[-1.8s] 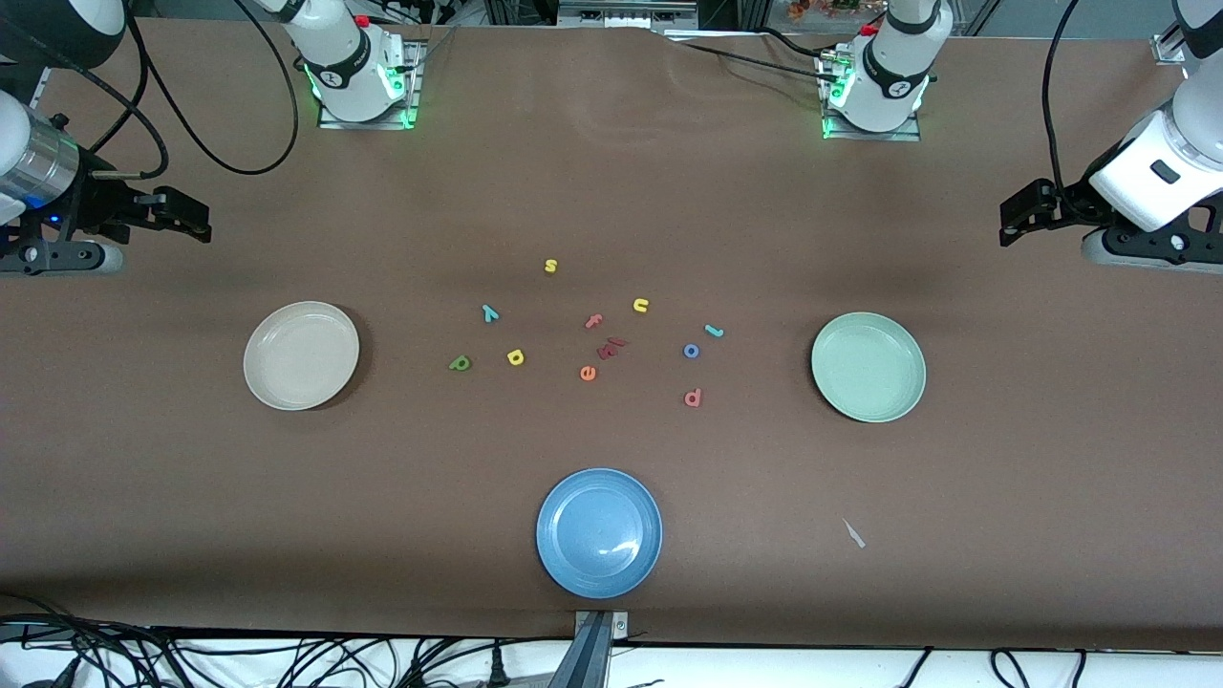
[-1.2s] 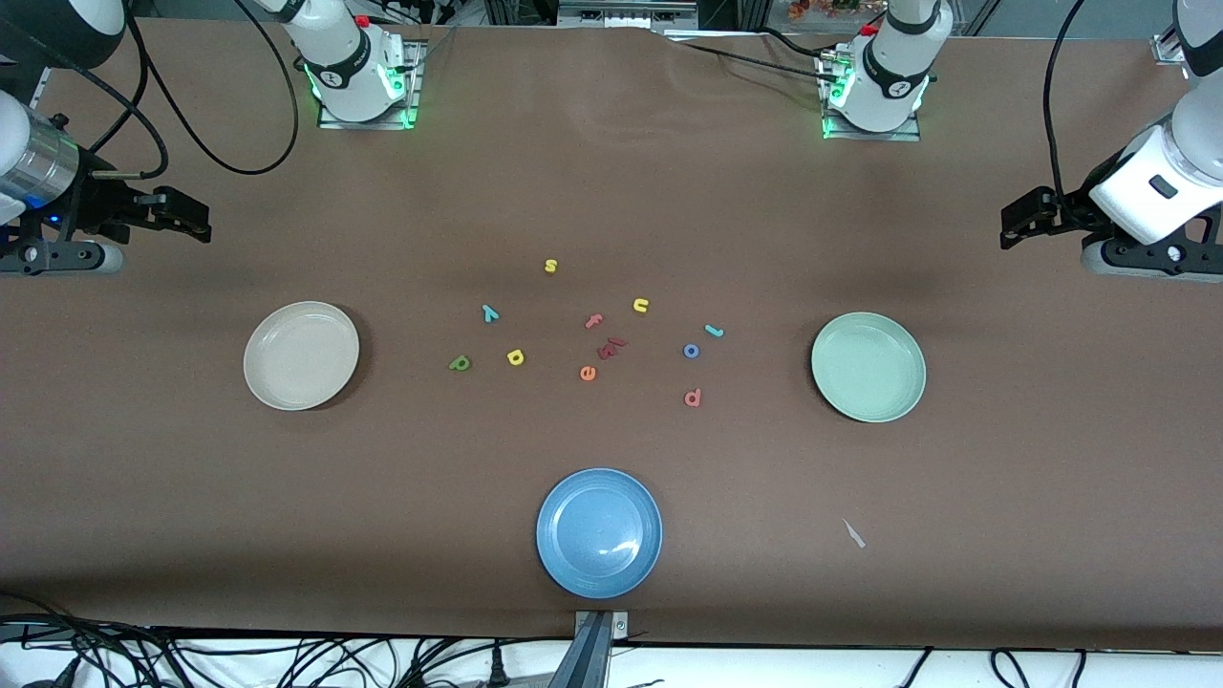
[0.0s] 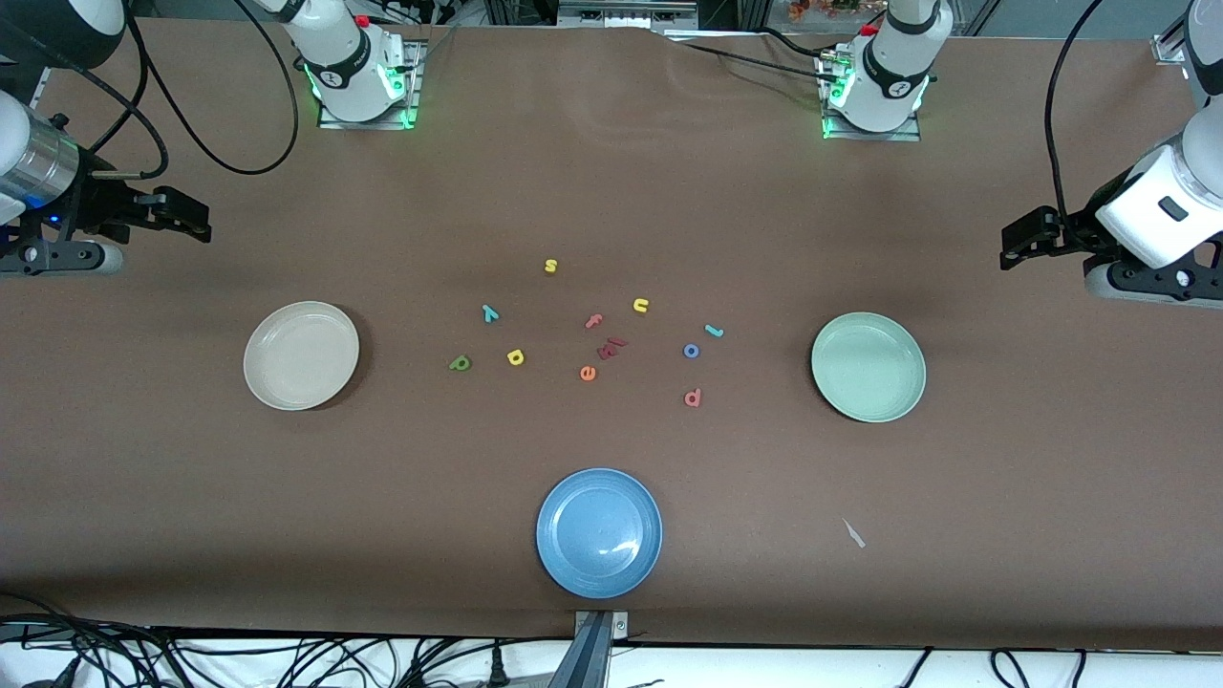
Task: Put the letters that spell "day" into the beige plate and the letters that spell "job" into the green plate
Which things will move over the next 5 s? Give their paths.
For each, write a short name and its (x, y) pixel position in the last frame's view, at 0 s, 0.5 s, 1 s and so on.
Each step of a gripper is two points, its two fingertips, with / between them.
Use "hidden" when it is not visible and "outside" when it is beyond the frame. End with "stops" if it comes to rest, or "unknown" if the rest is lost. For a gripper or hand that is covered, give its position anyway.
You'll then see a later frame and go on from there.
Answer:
robot's left gripper: (1004, 261)/(1080, 266) (1003, 260)/(1079, 265) (1001, 259)/(1077, 265) (997, 257)/(1073, 264) (996, 257)/(1072, 264) (996, 256)/(1072, 263) (996, 256)/(1072, 262) (996, 256)/(1072, 262) (996, 256)/(1072, 262) (994, 256)/(1070, 263) (955, 263)/(1024, 273)

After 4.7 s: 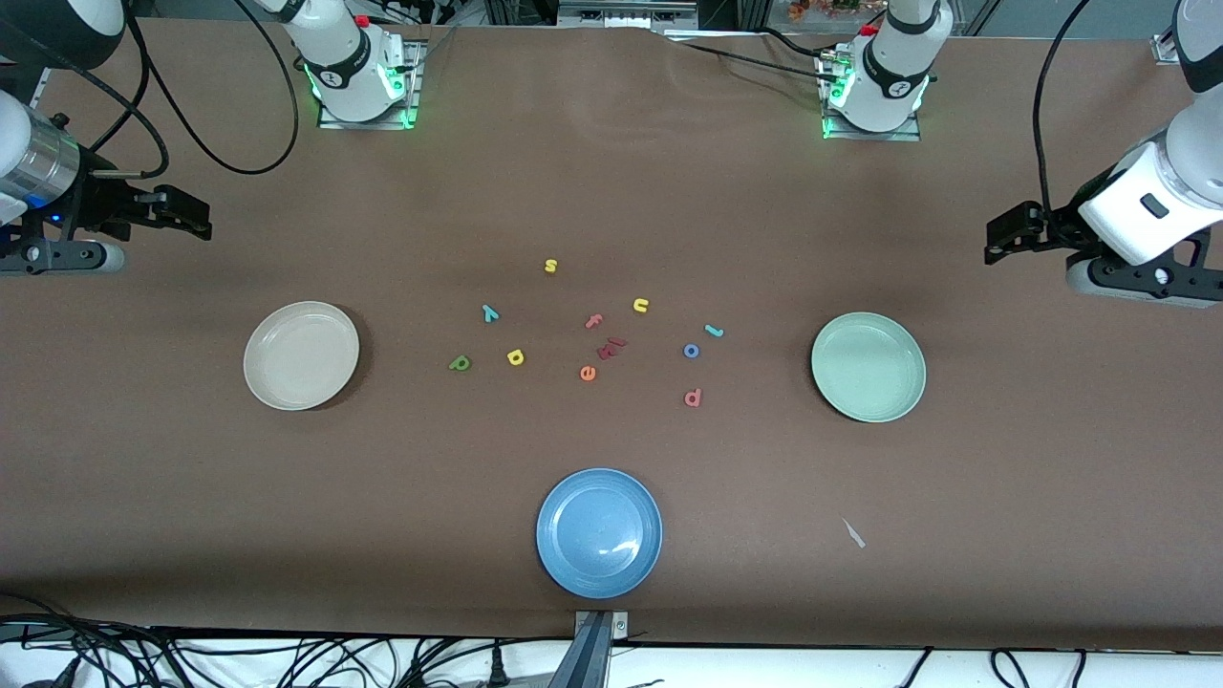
robot's left gripper: (988, 256)/(1062, 263) (901, 271)/(967, 286) (740, 341)/(794, 352) (667, 339)/(718, 341) (673, 345)/(710, 345) (681, 346)/(698, 346) (692, 349)/(705, 349) (769, 363)/(784, 365) (841, 359)/(856, 361) (840, 347)/(867, 350) (782, 351)/(835, 356)
robot's right gripper: (131, 234)/(205, 233) (132, 234)/(206, 233) (132, 234)/(206, 233) (133, 234)/(206, 233) (133, 234)/(206, 233) (133, 234)/(207, 233) (133, 234)/(207, 233) (149, 235)/(223, 231) (161, 239)/(234, 235) (251, 270)/(317, 261) (361, 305)/(420, 306)

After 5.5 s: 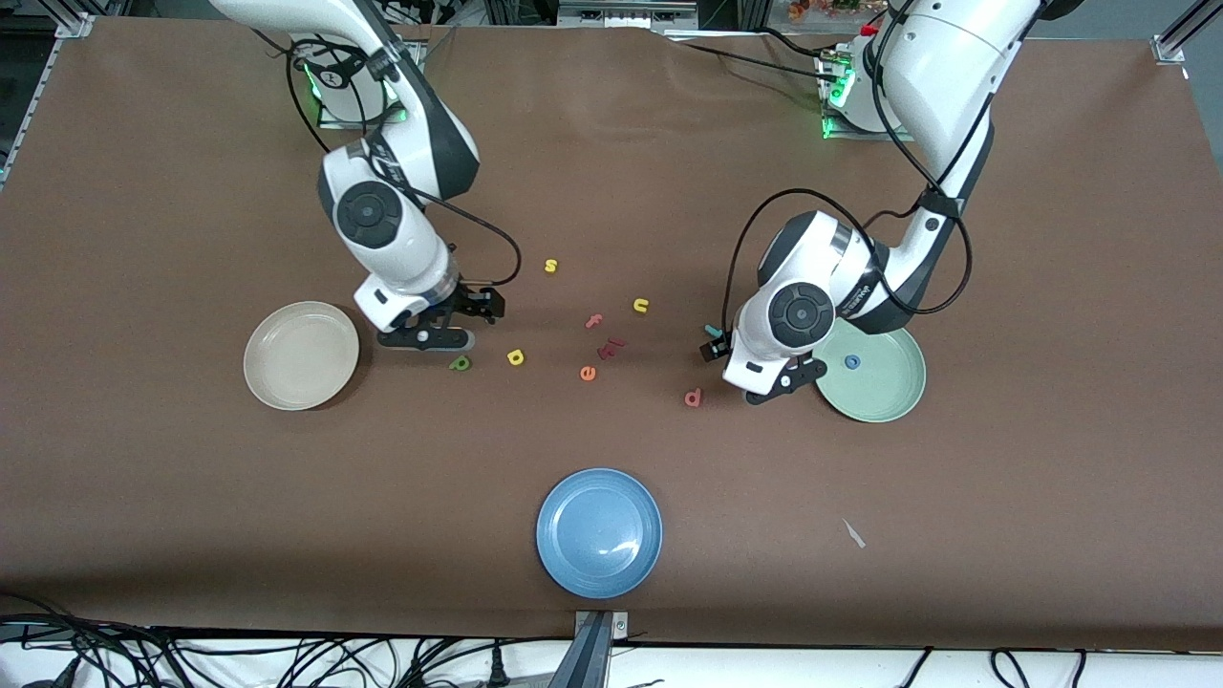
teal letter j: (713, 331) hidden hidden hidden hidden hidden hidden hidden (847, 373) stops
yellow letter a: (516, 357) (516, 357) hidden (516, 357) (516, 357) (516, 357) (516, 358) (505, 364) (463, 366) (409, 363) (359, 364)
robot's left gripper: (716, 343)/(762, 321) (692, 337)/(722, 304) (696, 325)/(707, 310) (706, 329)/(715, 318) (715, 330)/(719, 326) (784, 342)/(789, 338) (838, 356)/(843, 353) (824, 364)/(848, 349) (755, 368)/(804, 346) (695, 356)/(749, 352) (693, 368)/(745, 381)
robot's right gripper: (437, 318)/(490, 319) (477, 340)/(526, 338) (492, 347)/(538, 345) (500, 355)/(537, 353) (504, 355)/(531, 354) (506, 356)/(525, 355) (507, 355)/(523, 355) (499, 358)/(515, 358) (453, 361)/(470, 361) (392, 357)/(410, 355) (312, 355)/(329, 351)

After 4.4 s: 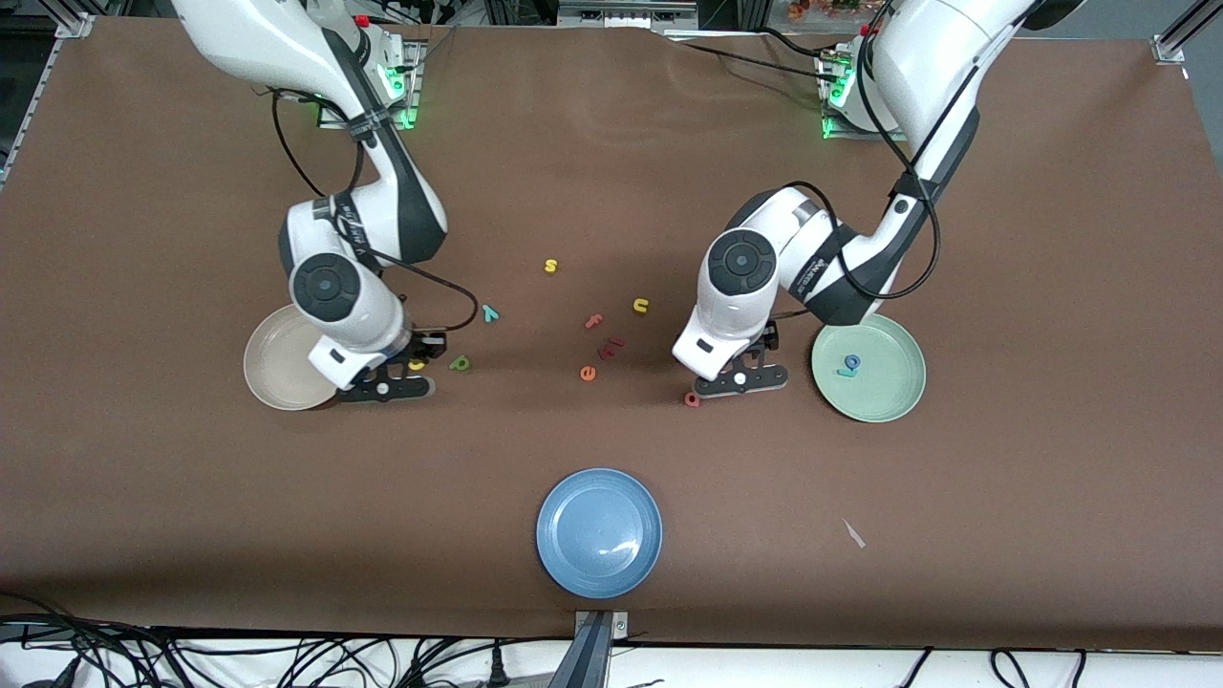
red letter b: (692, 398) hidden hidden hidden hidden hidden hidden hidden hidden hidden (877, 373)
yellow letter a: (417, 363) (367, 364) (318, 365) (289, 365) stops
robot's left gripper: (697, 357)/(751, 348) (698, 364)/(750, 376) (675, 383)/(723, 399) (673, 387)/(716, 404) (686, 393)/(702, 399) (722, 397)/(736, 401) (818, 374)/(833, 378) (850, 354)/(874, 361) (843, 356)/(899, 372) (902, 345)/(970, 353) (1016, 313)/(1095, 313)
robot's right gripper: (403, 359)/(421, 357) (323, 355)/(341, 352) (268, 359)/(288, 355) (302, 363)/(352, 356) (388, 356)/(438, 357) (434, 354)/(481, 361) (435, 358)/(478, 365) (446, 366)/(470, 369) (450, 366)/(468, 369) (385, 361)/(404, 361) (310, 342)/(330, 340)

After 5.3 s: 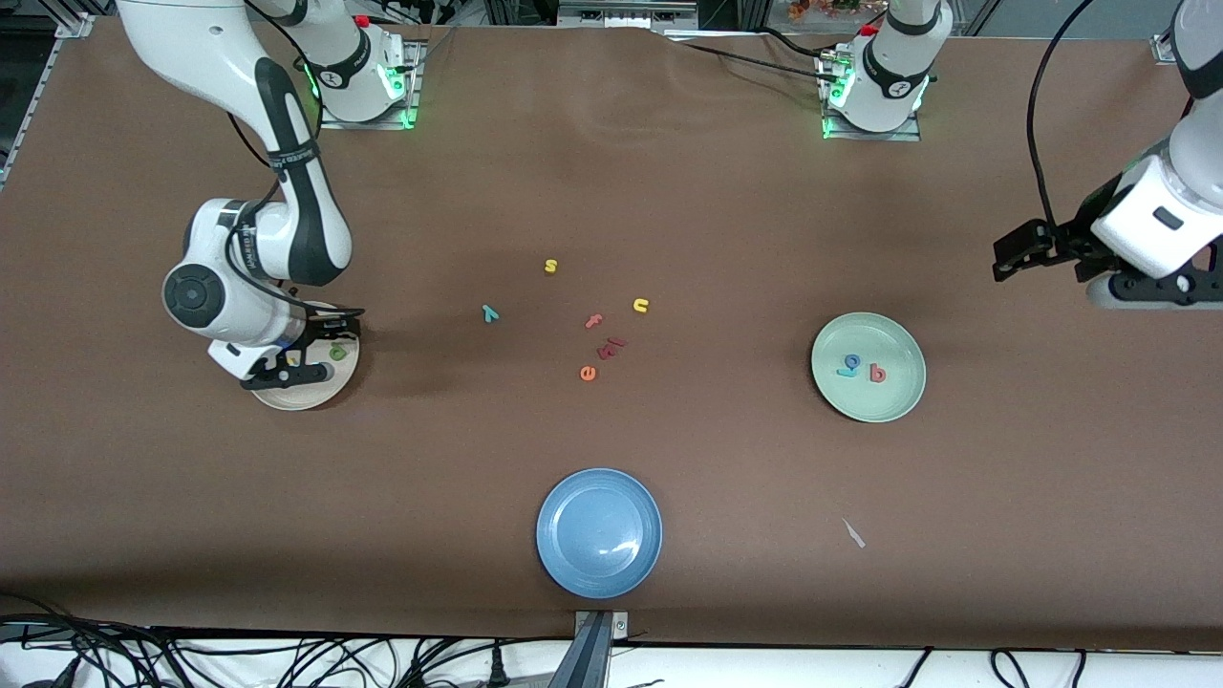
robot's left gripper: (997, 272)/(1072, 270) (991, 250)/(1067, 251) (986, 250)/(1062, 252) (988, 249)/(1065, 251) (994, 248)/(1071, 249) (988, 247)/(1065, 249) (986, 246)/(1064, 249) (987, 246)/(1064, 249) (986, 245)/(1063, 248) (975, 243)/(1053, 248) (974, 242)/(1051, 246)
robot's right gripper: (310, 339)/(352, 334) (390, 327)/(439, 316) (444, 313)/(491, 300) (461, 309)/(504, 293) (470, 314)/(503, 301) (476, 319)/(500, 309) (483, 319)/(495, 314) (435, 341)/(448, 337) (337, 360)/(350, 357) (275, 366)/(302, 362) (280, 360)/(335, 352)

